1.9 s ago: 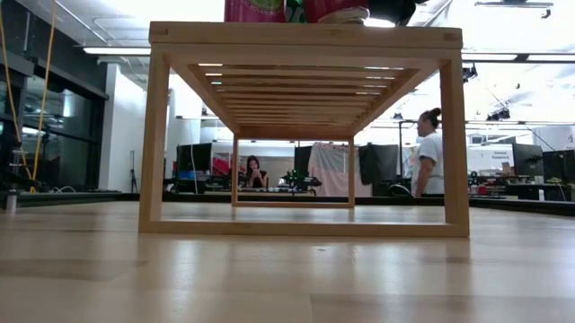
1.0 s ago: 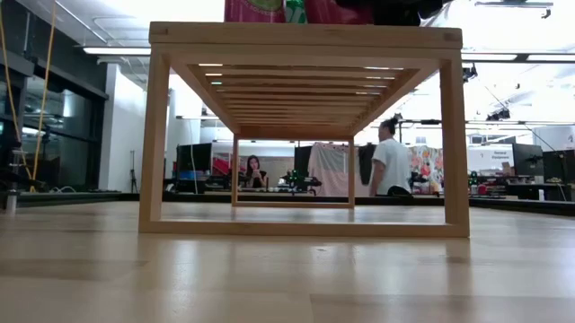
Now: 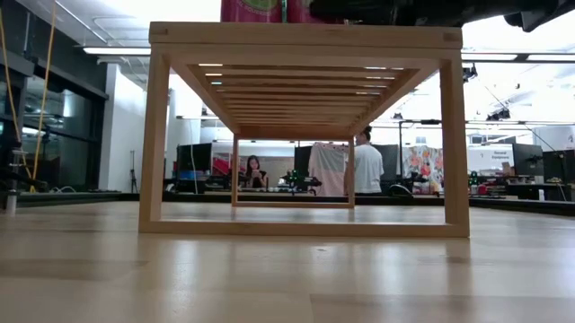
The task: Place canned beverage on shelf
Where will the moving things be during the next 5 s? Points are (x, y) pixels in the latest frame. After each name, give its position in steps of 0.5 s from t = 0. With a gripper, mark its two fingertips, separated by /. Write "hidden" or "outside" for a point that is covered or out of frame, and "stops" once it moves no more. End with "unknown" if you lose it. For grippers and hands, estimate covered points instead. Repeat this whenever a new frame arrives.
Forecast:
robot's left gripper: outside outside outside outside outside (128, 0)/outside stops
robot's right gripper: (314, 2)/(320, 31) outside/(321, 36) outside/(331, 31) outside/(378, 12) outside outside outside outside outside outside outside

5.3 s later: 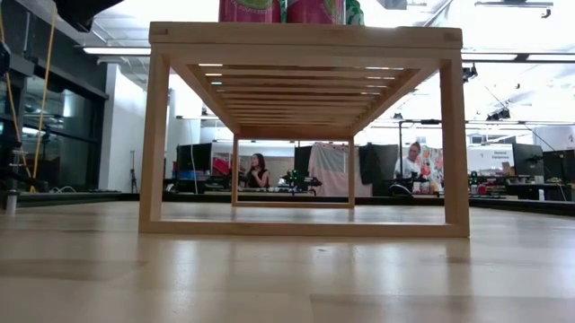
robot's left gripper: outside outside outside outside outside outside outside outside outside (131, 2)/outside (133, 3)/outside
robot's right gripper: outside outside outside outside outside/(358, 4) (347, 9)/(360, 20) (341, 13)/(357, 26) (328, 9)/(343, 22) outside/(366, 4) outside/(392, 5) (429, 5)/(441, 17)

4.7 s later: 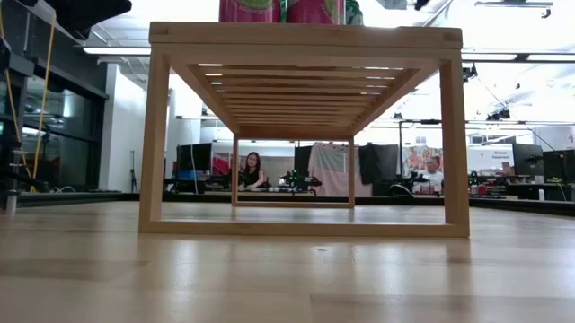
robot's left gripper: (133, 3)/outside (134, 4)/outside (134, 4)/outside (134, 4)/outside (135, 7)/outside (135, 8)/outside (135, 8)/outside (135, 8)/outside (137, 21)/outside (153, 42)/(141, 18) (162, 13)/outside
robot's right gripper: outside/(414, 11) (435, 8)/(448, 20) (435, 8)/(448, 20) (432, 9)/(445, 20) stops

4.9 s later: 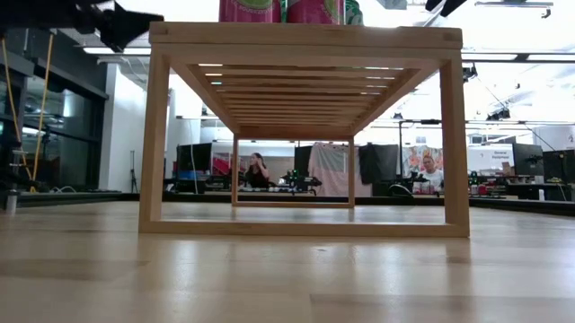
robot's left gripper: (166, 22)/outside (144, 2)/outside (145, 16)/outside (142, 6)/outside (146, 14)/outside (150, 32)/(119, 2) (152, 56)/(121, 26) (153, 54)/(123, 25) (153, 55)/(123, 26) (153, 62)/(124, 34) (153, 65)/(124, 38)
robot's right gripper: (430, 11)/(443, 18) (430, 11)/(443, 18) (430, 11)/(443, 18) (430, 11)/(443, 18) (430, 11)/(443, 18) (430, 11)/(443, 18) (429, 20)/(443, 28) (450, 30)/(447, 55) (458, 24)/(446, 51) outside/(452, 20) (487, 18)/(454, 46)

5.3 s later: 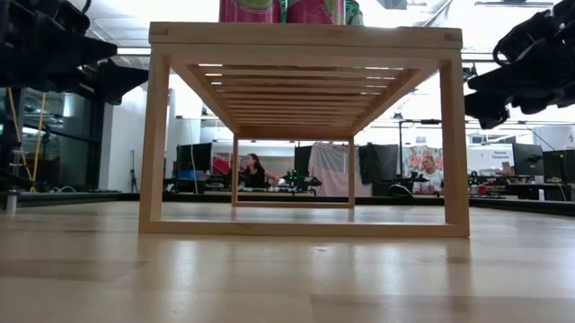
robot's left gripper: (153, 76)/(123, 55) (157, 93)/(133, 79) (158, 104)/(135, 92) (158, 104)/(135, 92) (156, 76)/(133, 59) (155, 66)/(132, 47) stops
robot's right gripper: (467, 82)/(446, 102) (465, 93)/(445, 111) (465, 94)/(445, 112) (465, 93)/(445, 112) (465, 94)/(445, 112) (465, 93)/(445, 112) (465, 93)/(445, 112) (465, 93)/(445, 112) (465, 93)/(445, 112) (465, 89)/(445, 108) (471, 47)/(449, 73)

